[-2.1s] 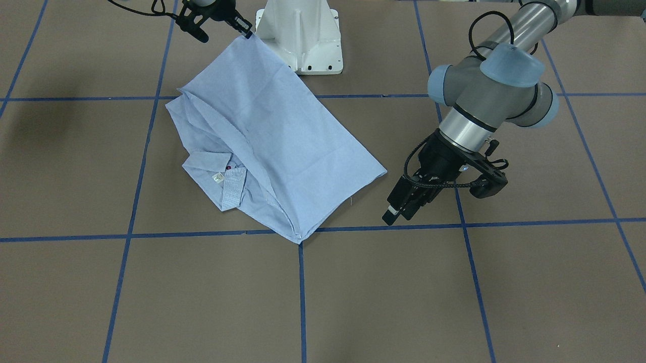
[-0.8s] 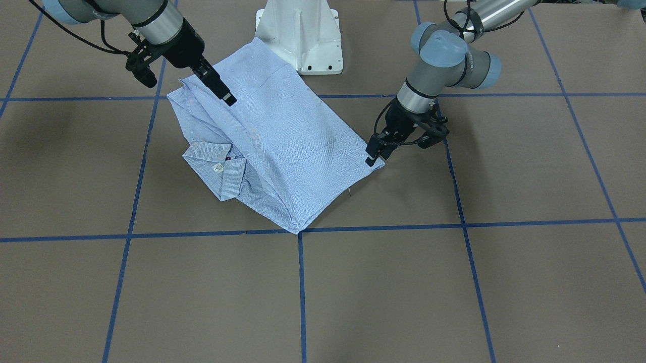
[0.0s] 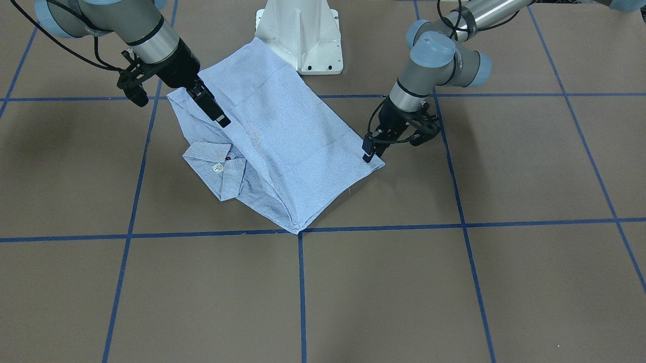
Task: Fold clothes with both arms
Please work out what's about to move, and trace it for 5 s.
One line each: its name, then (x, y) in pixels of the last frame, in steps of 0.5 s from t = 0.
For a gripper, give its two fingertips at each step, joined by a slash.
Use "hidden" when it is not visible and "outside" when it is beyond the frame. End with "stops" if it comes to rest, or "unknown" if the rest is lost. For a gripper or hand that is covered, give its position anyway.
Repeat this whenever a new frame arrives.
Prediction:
light blue striped shirt: (272, 139) (277, 145) (284, 157) (293, 183) (302, 210) stops
robot's left gripper: (377, 156)/(365, 161) (374, 161)/(373, 161) (376, 200)/(376, 201) (376, 272)/(376, 272) (389, 295)/(380, 298) (434, 247)/(409, 251) (443, 228)/(419, 232) (441, 227)/(417, 230) (440, 225)/(416, 228) stops
robot's right gripper: (227, 125)/(213, 105) (229, 131)/(215, 111) (231, 131)/(217, 110) (232, 131)/(217, 110) (242, 138)/(227, 118) (274, 134)/(253, 119) (281, 117)/(252, 108) (271, 119)/(241, 111) (253, 115)/(222, 106) (254, 111)/(223, 102) (265, 131)/(234, 122)

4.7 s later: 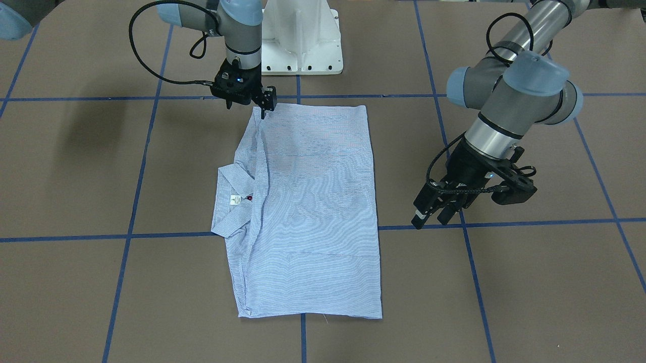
robot's left gripper: (440, 223)/(416, 227) (440, 218)/(416, 222) (439, 210)/(414, 214) (439, 209)/(414, 213) (439, 209)/(413, 212) (439, 209)/(414, 213) (440, 209)/(415, 213) (442, 208)/(417, 212) (442, 208)/(417, 212) stops
robot's right gripper: (262, 117)/(231, 108) (266, 144)/(235, 135) (256, 163)/(224, 153) (236, 154)/(203, 144) (251, 145)/(224, 130) (264, 140)/(249, 121) (269, 127)/(258, 108) (271, 120)/(259, 102) (270, 120)/(260, 103) (268, 117)/(263, 110) (267, 112)/(266, 112)

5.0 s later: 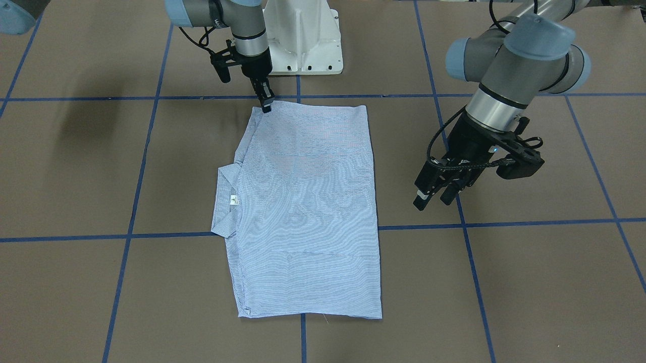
light blue striped shirt: (304, 213) (302, 209) (302, 208) (302, 208) (302, 208) (302, 208) (302, 208) (301, 203) (300, 196) (299, 189) (300, 196)
robot's left gripper: (443, 203)/(419, 208) (419, 170)/(401, 177) (374, 118)/(361, 125) (364, 99)/(352, 105) (361, 98)/(350, 105) (361, 101)/(351, 107) (360, 103)/(352, 108) (355, 107)/(354, 107) (348, 89)/(347, 89) (346, 68)/(346, 68) (351, 101)/(351, 101)
robot's right gripper: (267, 112)/(266, 112) (261, 106)/(261, 106) (260, 104)/(259, 103) (260, 103)/(260, 103) (260, 103)/(260, 103) (259, 104)/(259, 103) (259, 104)/(259, 103) (259, 103)/(259, 103) (258, 97)/(258, 96) (246, 86)/(246, 86) (242, 128)/(242, 127)

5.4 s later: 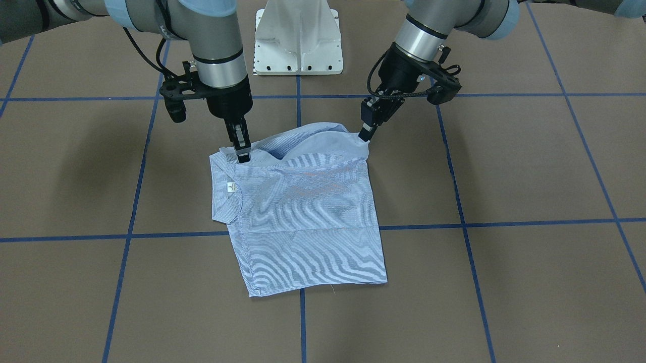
light blue striped shirt: (301, 210) (303, 220) (306, 230) (305, 238) (301, 245) stops
robot's left gripper: (365, 141)/(364, 142) (375, 198)/(375, 198) (372, 232)/(372, 232) (371, 265)/(371, 265) (401, 282)/(384, 294) (421, 260)/(394, 272) (467, 204)/(433, 199) (566, 179)/(526, 165) (640, 162)/(596, 146) outside/(624, 136) outside/(625, 127)
robot's right gripper: (244, 163)/(244, 163) (249, 209)/(249, 209) (252, 232)/(252, 231) (249, 267)/(248, 266) (240, 305)/(230, 282) (226, 304)/(209, 268) (156, 257)/(131, 232) (57, 200)/(25, 186) outside outside outside

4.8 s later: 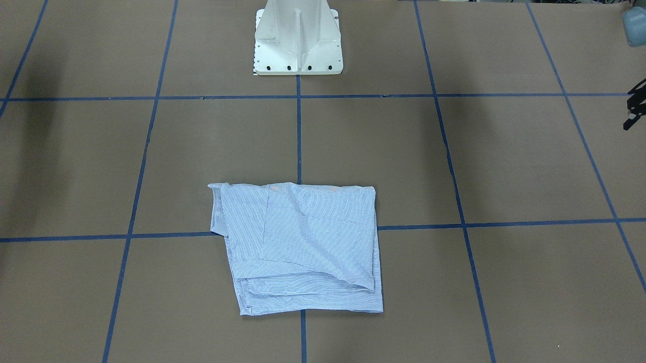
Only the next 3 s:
robot's left gripper: outside/(626, 129) outside/(624, 128) outside/(638, 126) outside stops

